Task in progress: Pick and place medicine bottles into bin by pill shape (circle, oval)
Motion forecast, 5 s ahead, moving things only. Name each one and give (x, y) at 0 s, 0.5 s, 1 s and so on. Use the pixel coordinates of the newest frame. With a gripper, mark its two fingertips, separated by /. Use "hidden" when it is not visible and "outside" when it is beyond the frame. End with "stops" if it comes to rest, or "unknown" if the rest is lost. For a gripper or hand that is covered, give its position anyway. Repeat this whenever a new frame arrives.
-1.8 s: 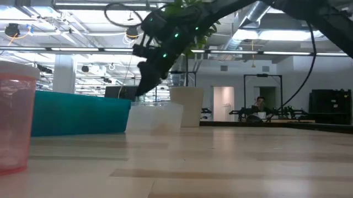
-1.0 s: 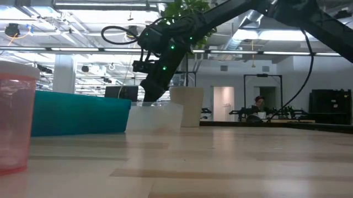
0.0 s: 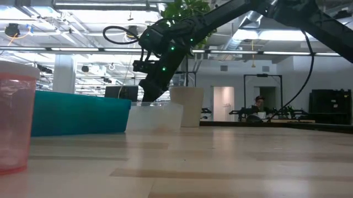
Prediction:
pink medicine bottle with white cap: (10, 117) (10, 117) (10, 117) (10, 117) (10, 117) (10, 117) (10, 117) (10, 117) (10, 117) (10, 117) (34, 138)
robot's right gripper: (142, 108)/(144, 106) (141, 107)/(143, 105) (140, 107)/(143, 105) (140, 107)/(143, 105) (139, 114)/(142, 112) (139, 113)/(143, 110) (136, 94)/(142, 91) (119, 21)/(122, 34) outside/(37, 23) outside/(9, 13) outside/(1, 65)

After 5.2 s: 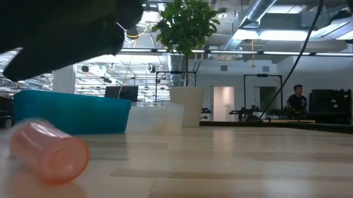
pink medicine bottle with white cap: (49, 151) (60, 151) (62, 151) (62, 151) (62, 151) (62, 151) (135, 155) (261, 161) (287, 161) stops
robot's right gripper: outside/(15, 74) (16, 54)/(84, 94) (7, 41)/(85, 85) (20, 53)/(88, 90) (44, 79)/(110, 109) (62, 97)/(116, 116) (30, 134)/(98, 144) (82, 138)/(123, 140) outside/(185, 1) (313, 4)/(241, 27) (341, 143)/(233, 126)

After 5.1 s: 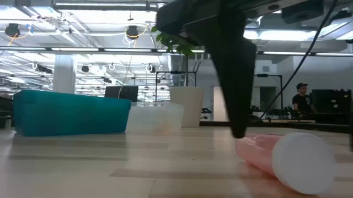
pink medicine bottle with white cap: (287, 161) (335, 166) hidden hidden (289, 125) (127, 11) hidden hidden hidden hidden hidden
robot's right gripper: outside/(249, 133) outside/(313, 149) outside/(326, 172) outside/(293, 184) outside/(301, 174) outside/(110, 8) outside outside outside outside outside

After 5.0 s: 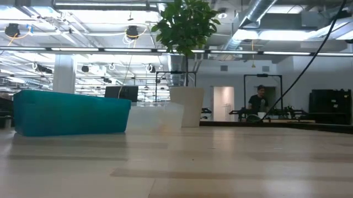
pink medicine bottle with white cap: hidden hidden hidden hidden hidden hidden hidden hidden (106, 1) (107, 2) (127, 8)
robot's left gripper: outside outside outside outside outside outside outside outside (112, 4)/outside (113, 5)/outside (116, 9)/outside

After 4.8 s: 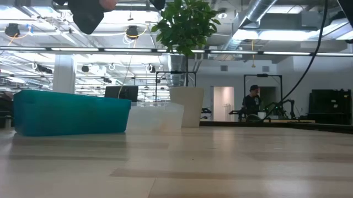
pink medicine bottle with white cap: (108, 2) (155, 16) (146, 82) (147, 115) (147, 119) stops
robot's left gripper: (113, 6)/outside outside outside outside outside outside outside outside (80, 1)/outside (76, 1)/outside (78, 23)/outside
robot's right gripper: outside (154, 1)/(154, 8) (143, 76)/(146, 78) (141, 107)/(145, 108) (141, 108)/(147, 108) (139, 47)/(146, 54) outside outside (288, 2)/(280, 21) (285, 19)/(273, 39) (285, 40)/(274, 56)

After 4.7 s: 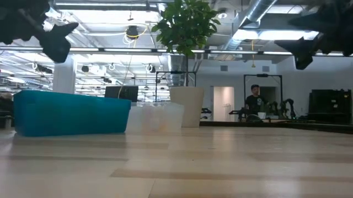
robot's left gripper: (77, 20)/outside (79, 36)/(61, 13) stops
robot's right gripper: (286, 22)/(274, 41) (285, 41)/(274, 58) stops

